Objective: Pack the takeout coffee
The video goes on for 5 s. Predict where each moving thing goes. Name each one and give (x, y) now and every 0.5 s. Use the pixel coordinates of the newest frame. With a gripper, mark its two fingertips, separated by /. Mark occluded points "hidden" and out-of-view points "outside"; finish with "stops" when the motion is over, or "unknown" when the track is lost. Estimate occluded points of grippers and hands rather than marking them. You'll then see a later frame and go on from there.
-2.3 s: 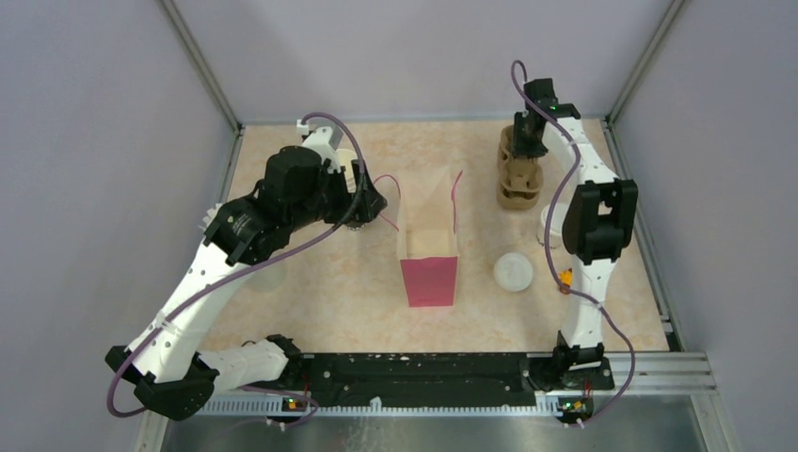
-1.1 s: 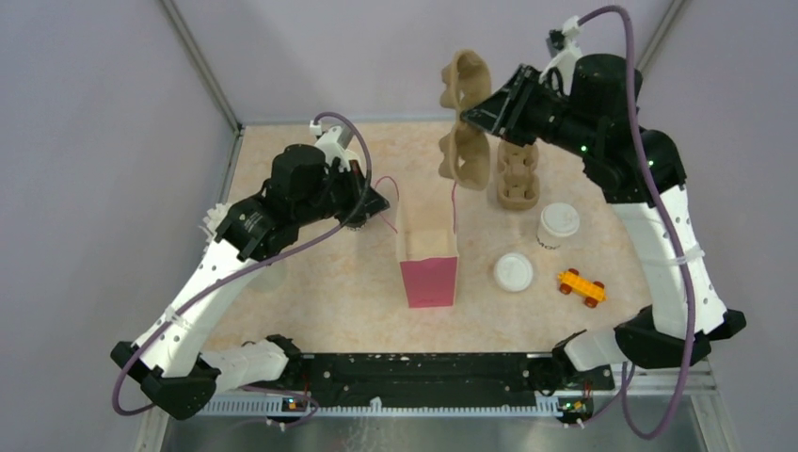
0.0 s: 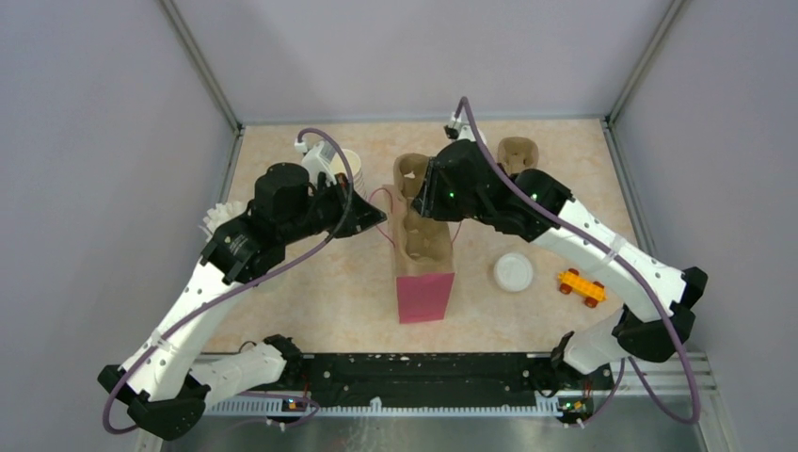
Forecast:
brown pulp cup carrier: (420, 210) (418, 222) (419, 228) (418, 229) (417, 227) (415, 226) (418, 232) (422, 237) (424, 242) stops
robot's right gripper: (415, 204)/(427, 205) (409, 217)/(422, 217) (410, 222)/(423, 221) (416, 228)/(428, 227) (408, 226)/(420, 224) (404, 218)/(416, 217) (411, 229)/(422, 227) (419, 238)/(430, 235) (419, 247)/(430, 244) (417, 247)/(429, 243) (421, 258)/(434, 254)

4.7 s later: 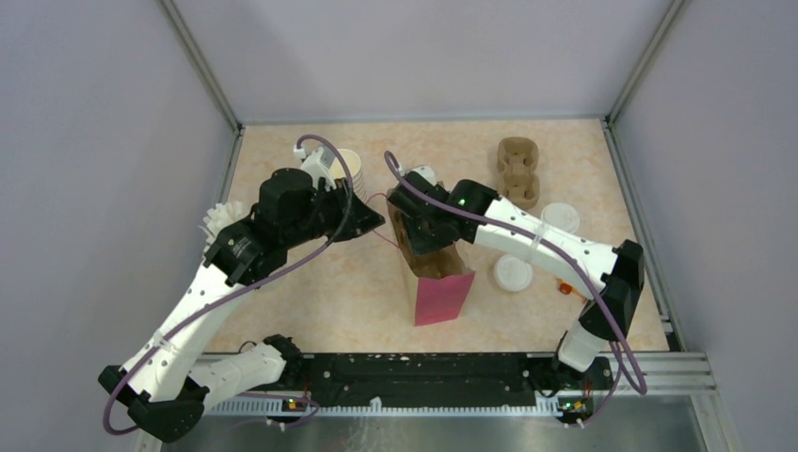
pink and tan paper bag: (431, 260) (435, 257) (440, 255) (435, 256) (435, 255) (435, 255) (435, 255) (439, 237) stops
robot's left gripper: (378, 219)/(382, 218) (378, 219)/(382, 218) (378, 219)/(381, 218) (367, 215)/(393, 212) (349, 191)/(379, 195) (397, 173)/(422, 188) (411, 180)/(427, 194) (409, 180)/(409, 180) (390, 199)/(395, 199) (389, 177)/(411, 186) (399, 187)/(399, 187)
robot's right gripper: (416, 248)/(429, 244) (412, 244)/(429, 239) (416, 233)/(426, 229) (406, 208)/(420, 202) (440, 176)/(471, 174) (480, 207)/(508, 207) (512, 200)/(542, 201) (510, 197)/(543, 200) (512, 172)/(549, 175) (506, 184)/(542, 187) (532, 199)/(567, 206)

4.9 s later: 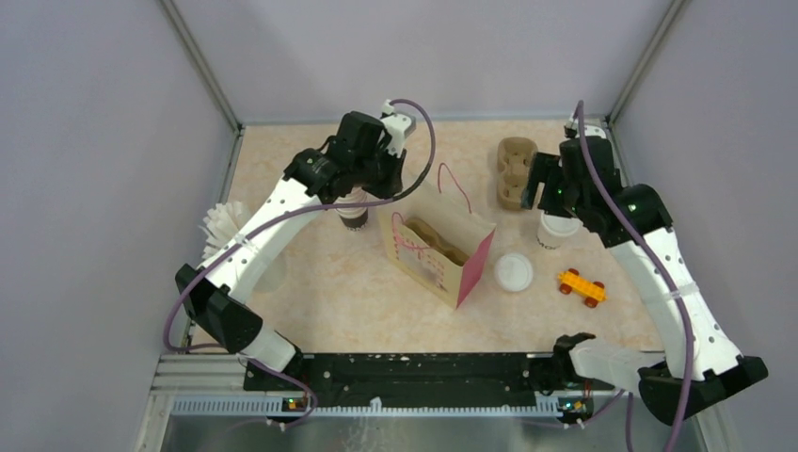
brown pulp cup carrier: (431, 245) (425, 237) (429, 259) (424, 265) (424, 265) (425, 259) (405, 263) (384, 242) (394, 233) (402, 231) (407, 239)
pink and tan paper bag: (438, 242) (431, 231) (429, 251) (423, 258) (423, 258) (424, 254) (407, 265) (389, 246) (393, 235) (399, 230) (406, 235)
robot's left gripper: (398, 187)/(400, 188) (395, 181)/(395, 181) (379, 211)/(379, 211) (369, 218)/(383, 217) (371, 213)/(384, 215) (388, 199)/(388, 199) (377, 205)/(377, 205) (374, 176)/(374, 176) (381, 167)/(381, 167) (381, 175)/(381, 175) (382, 181)/(383, 181)
robot's right gripper: (525, 195)/(559, 200) (546, 195)/(582, 205) (545, 196)/(581, 200) (544, 198)/(580, 201) (540, 195)/(576, 200) (540, 182)/(576, 188) (537, 179)/(571, 185) (494, 184)/(518, 190) (471, 225)/(491, 235) (436, 243)/(459, 251) (430, 241)/(448, 249)

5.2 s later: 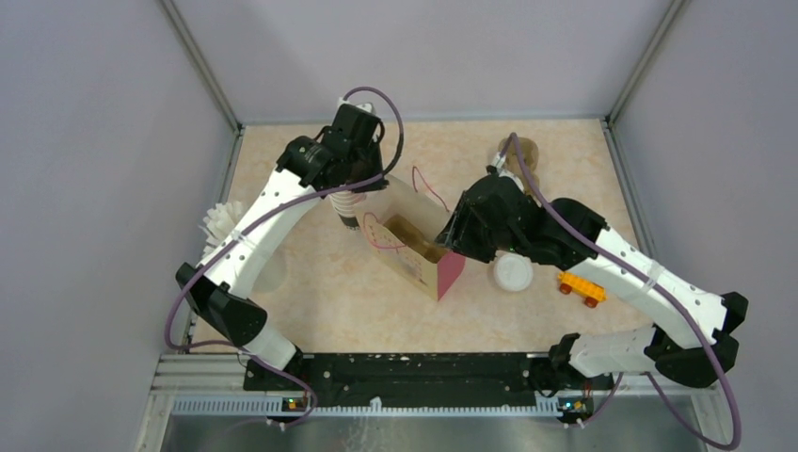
brown pulp cup carrier: (410, 243) (413, 248) (413, 246) (415, 233) (417, 243) (419, 243) (420, 238) (424, 222) (430, 239) (428, 241) (421, 246)
pink and tan paper bag: (410, 238) (413, 241) (413, 237) (414, 225) (418, 226) (420, 226) (422, 224) (427, 211) (430, 230) (425, 238) (417, 248)
robot's left gripper: (382, 185)/(383, 185) (380, 185)/(381, 185) (370, 187)/(386, 185) (355, 183)/(379, 181) (352, 208)/(375, 208) (366, 195)/(387, 196) (376, 190)/(383, 191) (391, 168)/(391, 168) (387, 204)/(387, 204) (382, 205)/(382, 205) (373, 217)/(373, 217)
robot's right gripper: (437, 241)/(453, 247) (453, 243)/(466, 247) (464, 226)/(464, 226) (464, 211)/(464, 211) (466, 214)/(467, 214) (469, 215)/(470, 215) (469, 215)/(469, 215) (473, 185)/(474, 185) (471, 201)/(496, 197) (529, 157)/(567, 165) (545, 201)/(581, 209)

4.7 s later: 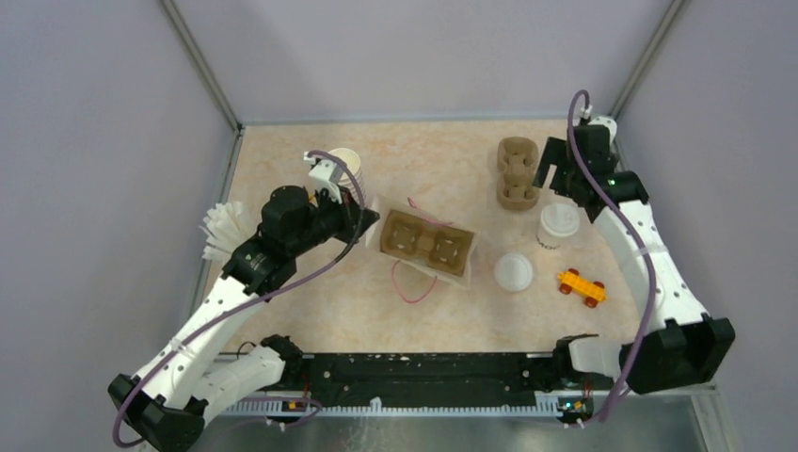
robot's left gripper: (378, 214)/(378, 214) (371, 220)/(371, 220) (369, 225)/(369, 225) stops
robot's right gripper: (542, 177)/(580, 187) (545, 209)/(582, 215) (548, 215)/(585, 218) (549, 210)/(586, 211) (547, 208)/(584, 208) (545, 218)/(581, 217) stops

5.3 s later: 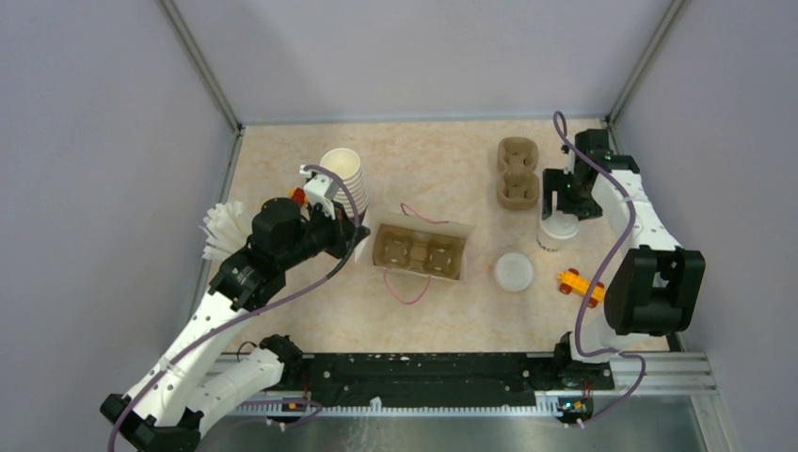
white lidded coffee cup: (557, 230) (551, 220) (532, 203) (509, 206) (493, 220) (466, 241) (423, 255) (416, 242) (412, 246) (406, 253) hidden
robot's left gripper: (369, 230)/(369, 230) (367, 231)/(367, 231) (367, 232)/(367, 232) (371, 233)/(371, 233) (373, 233)/(373, 233) (375, 234)/(375, 234) (375, 234)/(375, 234) (373, 232)/(373, 232) (370, 235)/(370, 235) (378, 240)/(378, 240) (387, 242)/(387, 242)
robot's right gripper: (545, 218)/(576, 219) (545, 216)/(574, 219) (532, 184)/(563, 183) (519, 223)/(537, 214) (511, 228)/(524, 217) (501, 227)/(514, 216) (430, 257)/(447, 237) (439, 234)/(455, 210) (437, 248)/(456, 224) (412, 269)/(431, 236) (426, 285)/(438, 249)

